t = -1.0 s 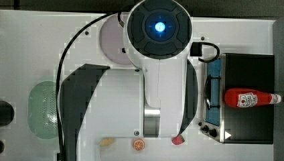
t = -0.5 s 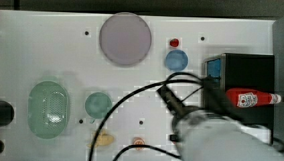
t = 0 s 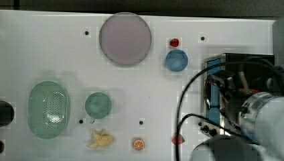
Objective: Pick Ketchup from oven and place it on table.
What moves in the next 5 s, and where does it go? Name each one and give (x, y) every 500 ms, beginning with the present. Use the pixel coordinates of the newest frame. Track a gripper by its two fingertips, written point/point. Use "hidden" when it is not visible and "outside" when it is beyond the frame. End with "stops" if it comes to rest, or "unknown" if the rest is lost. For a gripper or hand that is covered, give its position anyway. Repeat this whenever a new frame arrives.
red ketchup bottle: (251, 98) (251, 98) (251, 98) (252, 97) (253, 94) (260, 94) hidden hidden hidden hidden (171, 90)
robot gripper: (237, 88)/(229, 117) (255, 84)/(251, 115) (254, 84)/(252, 112) (250, 88)/(249, 107) (251, 85)/(251, 103) (257, 85)/(257, 102) (227, 77)/(227, 94) (197, 69)/(197, 85) (167, 61)/(167, 77) (161, 79)/(161, 92) (166, 85)/(167, 97)

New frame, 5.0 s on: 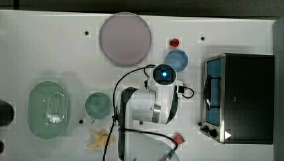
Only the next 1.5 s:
red ketchup bottle: (172, 89) (163, 96) hidden hidden
robot gripper: (166, 85)/(167, 96) (159, 84)/(159, 104) (163, 70)/(163, 96) (172, 60)/(172, 98)

